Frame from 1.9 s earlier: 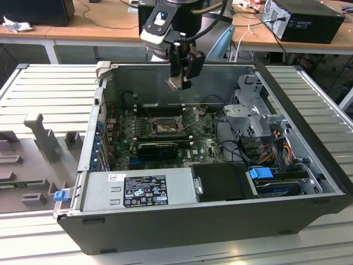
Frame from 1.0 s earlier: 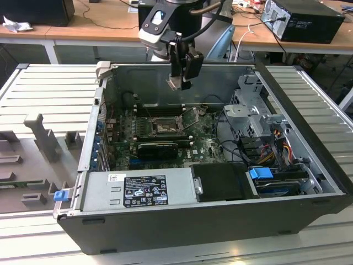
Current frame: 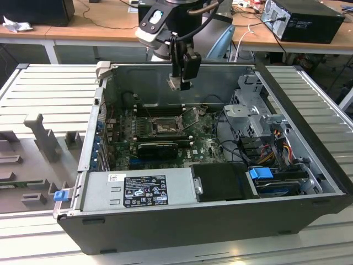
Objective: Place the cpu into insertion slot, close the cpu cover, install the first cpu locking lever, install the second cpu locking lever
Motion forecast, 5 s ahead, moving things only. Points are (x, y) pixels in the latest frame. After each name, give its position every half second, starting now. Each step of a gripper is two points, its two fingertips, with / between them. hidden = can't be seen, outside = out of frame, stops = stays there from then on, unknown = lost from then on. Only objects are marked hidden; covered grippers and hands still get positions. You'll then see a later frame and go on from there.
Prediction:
silver CPU chip: (179, 83) (180, 83) (180, 83) (180, 83) (180, 84) (180, 85) (180, 86) (180, 87) (180, 89) (179, 92) (178, 95)
gripper: (184, 95)/(177, 84) (184, 95)/(178, 84) (184, 96)/(178, 84) (184, 96)/(179, 85) (183, 97)/(179, 85) (183, 98)/(179, 86) (183, 98)/(179, 87) (183, 99)/(179, 87) (183, 102)/(179, 90) (182, 104)/(178, 92) (180, 107)/(177, 95)

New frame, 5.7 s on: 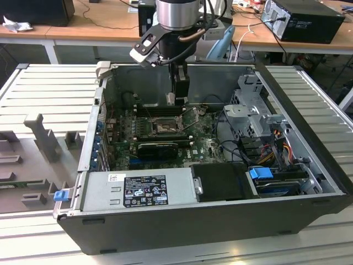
silver CPU chip: (177, 99) (176, 103) (175, 107) (174, 109) (172, 111) (171, 113) (169, 115) (168, 117) (167, 120) (167, 122) (166, 123)
gripper: (179, 112)/(176, 100) (179, 116)/(176, 104) (178, 120)/(175, 108) (176, 123)/(173, 111) (174, 122)/(171, 111) (171, 124)/(169, 113) (169, 127)/(167, 116) (168, 131)/(166, 120) (167, 134)/(166, 123) (167, 136)/(165, 125) (167, 137)/(165, 126)

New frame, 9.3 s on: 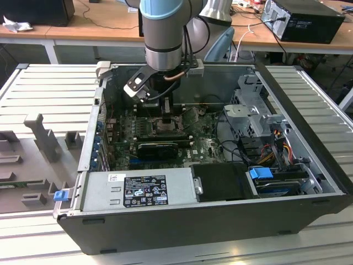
gripper: (167, 129)/(167, 129) (170, 129)/(170, 129) (170, 125)/(170, 125) (171, 121)/(171, 121) (179, 121)/(179, 121) (183, 118)/(183, 118) (188, 118)/(188, 118) (196, 117)/(196, 117) (204, 117)/(204, 117) (207, 120)/(207, 119) (205, 121)/(205, 121)

